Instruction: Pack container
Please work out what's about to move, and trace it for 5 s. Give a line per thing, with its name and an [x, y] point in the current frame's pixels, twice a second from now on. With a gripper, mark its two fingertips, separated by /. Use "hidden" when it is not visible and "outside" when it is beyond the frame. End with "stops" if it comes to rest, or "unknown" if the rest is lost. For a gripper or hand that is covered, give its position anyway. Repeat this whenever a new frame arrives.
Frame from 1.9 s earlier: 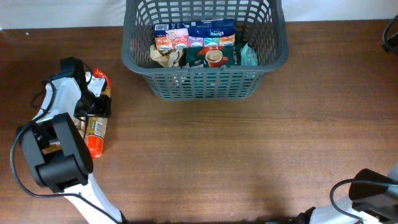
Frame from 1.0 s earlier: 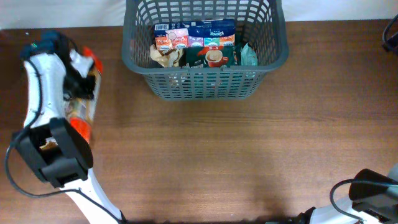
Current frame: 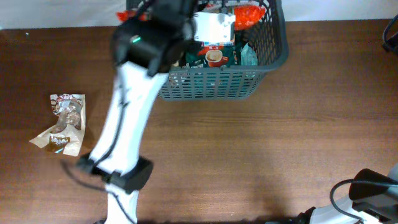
orange spaghetti packet: [191, 16] [203, 41] [196, 48] [193, 51] stops
beige and brown pouch: [64, 126] [64, 126] [64, 126] [64, 126] [64, 126] [66, 124] [70, 122] [53, 46] [141, 34] [198, 33] [201, 60]
left gripper: [194, 4]/[195, 32] [205, 31]/[207, 52] [183, 10]/[198, 38] [73, 37]/[106, 52] [29, 89]/[61, 90] [53, 111]/[74, 110] [66, 118]/[78, 116] [40, 44]/[53, 42] [130, 35]/[136, 42] [191, 36]/[192, 47] [200, 52]/[201, 62]

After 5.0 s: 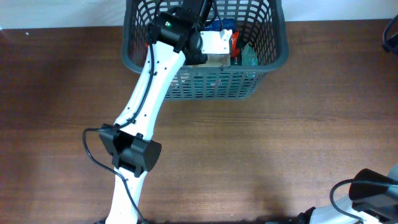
left gripper: [200, 52]/[201, 62] [179, 14]/[199, 47] [26, 36]/[67, 37] [33, 53]/[72, 54] [39, 67]/[75, 67] [39, 67]/[75, 67] [39, 67]/[75, 67] [39, 67]/[75, 67] [39, 67]/[75, 67] [48, 86]/[90, 86] [72, 103]/[127, 104]
right gripper: outside outside outside outside [349, 49]/[378, 80] [338, 110]/[379, 131] [321, 129]/[363, 145] [321, 138]/[357, 154] stops

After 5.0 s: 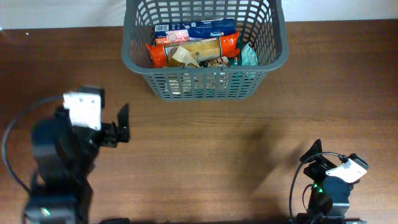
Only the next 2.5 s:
left gripper: [72, 103]/[127, 104] [96, 129]/[140, 135] [109, 135]/[148, 142] stops

